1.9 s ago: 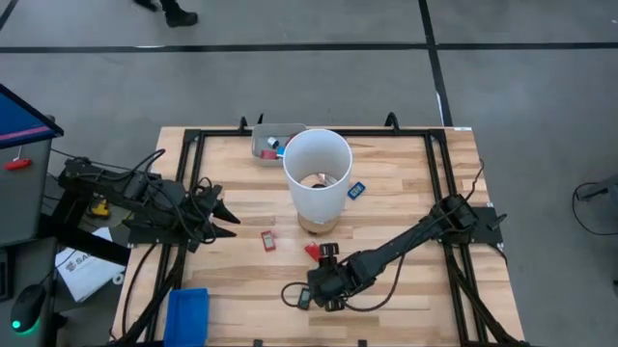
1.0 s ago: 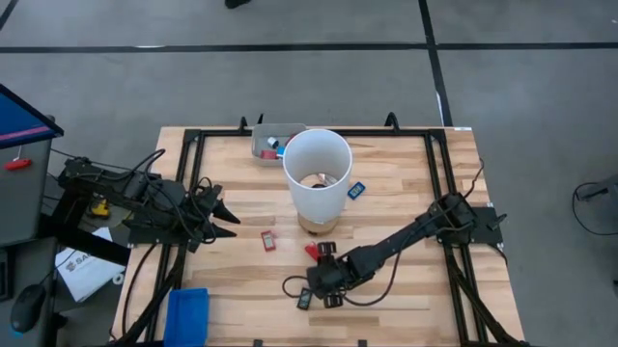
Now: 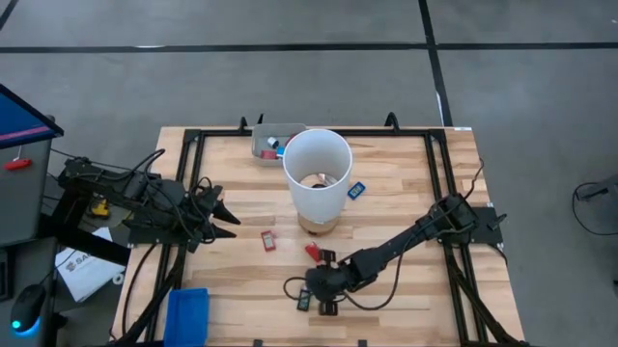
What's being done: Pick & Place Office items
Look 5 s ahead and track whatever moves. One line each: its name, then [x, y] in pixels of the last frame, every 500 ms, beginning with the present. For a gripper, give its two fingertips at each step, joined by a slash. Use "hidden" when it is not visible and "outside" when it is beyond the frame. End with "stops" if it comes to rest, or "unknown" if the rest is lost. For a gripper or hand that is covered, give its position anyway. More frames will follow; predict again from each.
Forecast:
small blue and white bottle: hidden [278, 307] [262, 311] [255, 298] [249, 287] [246, 287] [241, 276] [234, 216] [247, 174] [261, 158] [269, 148]
robot's left gripper: [241, 224]/[237, 236] [244, 242]/[237, 256] [254, 280]/[244, 299] [255, 283]/[245, 301] [255, 283]/[247, 298] [254, 285]/[248, 297] [246, 275]/[241, 286] [234, 206]/[235, 217] [246, 173]/[249, 180] [267, 151]/[270, 155] [273, 144]/[277, 147]
robot's right gripper: [312, 291]/[312, 283] [280, 315]/[280, 306] [264, 320]/[264, 311] [253, 299]/[253, 290] [249, 295]/[250, 286] [248, 295]/[248, 286] [248, 304]/[250, 286] outside/[287, 331] outside/[308, 337] outside/[310, 343] outside/[311, 345]

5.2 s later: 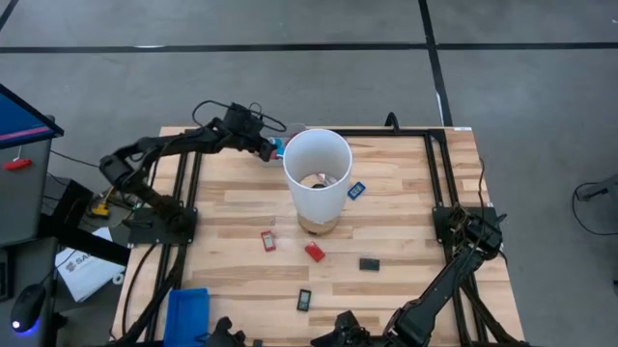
red eraser with label: [268, 241] [268, 241] [268, 241] [268, 241] [268, 241] [268, 241] [269, 241] [268, 242] [261, 248] [252, 256] [230, 274]
robot's left gripper: [273, 143]/[277, 146] [273, 139]/[278, 143] [268, 132]/[275, 139] [249, 198]/[247, 209] [256, 234]/[248, 251] [272, 237]/[260, 251] [275, 231]/[263, 245] [273, 236]/[260, 250] [269, 242]/[263, 250] [254, 253]/[249, 261] [232, 272]/[227, 280]

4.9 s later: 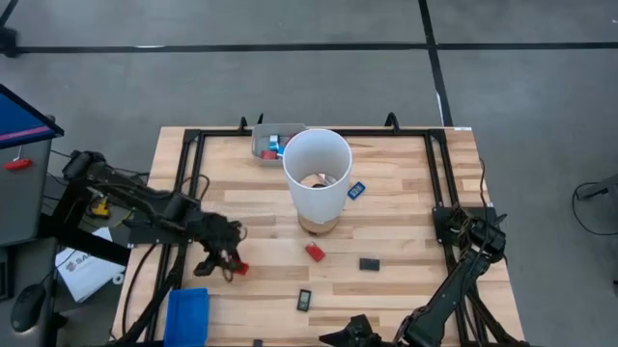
red eraser with label: [238, 266] [198, 305] [189, 315] [184, 322] stops
robot's left gripper: [239, 264]/[234, 272] [200, 302]/[193, 310] [193, 307]/[185, 317] [198, 307]/[186, 320] [234, 292]/[225, 307] [236, 285]/[228, 300] [240, 283]/[231, 300] [266, 288]/[259, 307] [299, 294]/[289, 316] [310, 302]/[296, 321] [310, 299]/[295, 316]
robot's right gripper: outside/[319, 340] outside/[319, 339] outside/[317, 337] outside/[316, 338] [297, 338]/[305, 329] [292, 328]/[304, 322] [300, 336]/[312, 332] outside outside stops

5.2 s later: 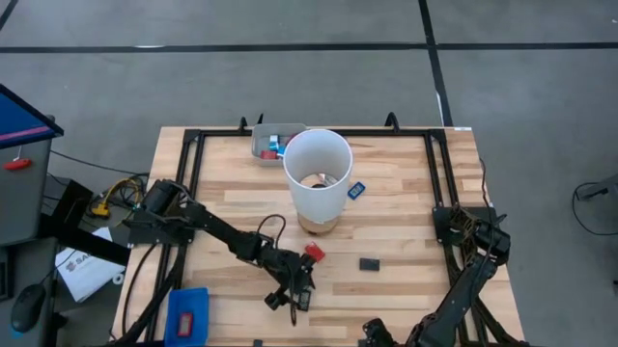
black eraser with label: [304, 300] [304, 300] [297, 296] [287, 290] [287, 290] [288, 289] [290, 289] [290, 291] [278, 288] [226, 297] [194, 313]
robot's left gripper: [314, 291]/[300, 308] [309, 296]/[294, 311] [301, 291]/[288, 307] [279, 292]/[263, 308] [290, 285]/[275, 300] [291, 285]/[277, 300] [288, 290]/[279, 302] [287, 292]/[284, 298] [278, 286]/[276, 290] [218, 298]/[216, 302] [184, 313]/[182, 318]
robot's right gripper: outside outside outside outside [329, 345]/[341, 343] [328, 345]/[340, 342] [328, 344]/[339, 341] stops

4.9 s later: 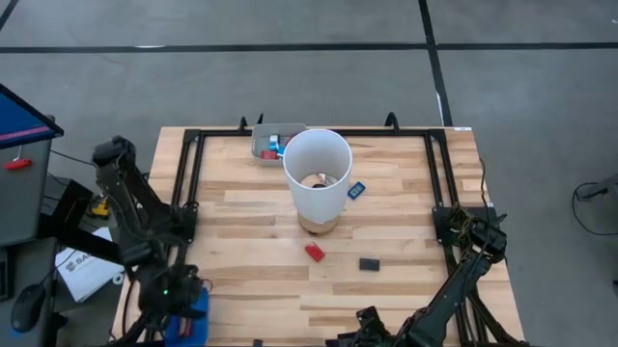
plain red eraser: [315, 252] [315, 252] [315, 252] [315, 252] [315, 252] [315, 252] [315, 252] [313, 252] [311, 252] [310, 252] [293, 266]
robot's left gripper: [188, 311]/[185, 316] [180, 312]/[177, 320] [199, 302]/[195, 314] [222, 284]/[218, 299] [223, 283]/[220, 298] [223, 276]/[221, 290] [225, 273]/[223, 287] [226, 273]/[223, 287] [226, 274]/[223, 288] [226, 274]/[223, 288] [229, 270]/[227, 284]
robot's right gripper: [326, 342]/[337, 337] [326, 341]/[338, 336] [320, 332]/[332, 328] [296, 285]/[309, 275] [307, 260]/[322, 253] [316, 252]/[329, 242] [309, 247]/[322, 235] [307, 252]/[318, 240] [299, 257]/[311, 246] [303, 256]/[309, 251] [281, 266]/[287, 260]

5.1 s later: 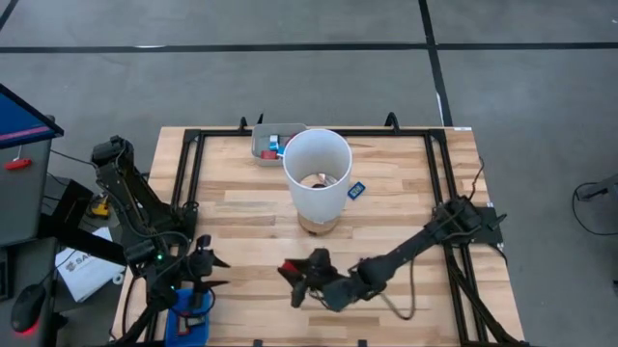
plain red eraser: [291, 268] [277, 261] [269, 284] [271, 297] [270, 293] [268, 290] [265, 290] [258, 293] [218, 311] [182, 318] [185, 313]
robot's left gripper: [230, 268]/[229, 282] [241, 267]/[240, 283] [245, 269]/[242, 292] [247, 291]/[238, 313] [267, 283]/[255, 304] [275, 286]/[264, 305] [273, 291]/[267, 299] [262, 292]/[259, 297] [213, 309]/[208, 314] [184, 314]/[180, 319] [190, 306]/[187, 312]
robot's right gripper: [278, 266]/[284, 260] [266, 261]/[271, 255] [258, 287]/[260, 280] [263, 302]/[264, 295] [261, 297]/[262, 290] [260, 294]/[261, 287] [259, 292]/[261, 285] [259, 295]/[260, 285] [261, 297]/[260, 286] [263, 304]/[263, 293] [273, 313]/[273, 301]

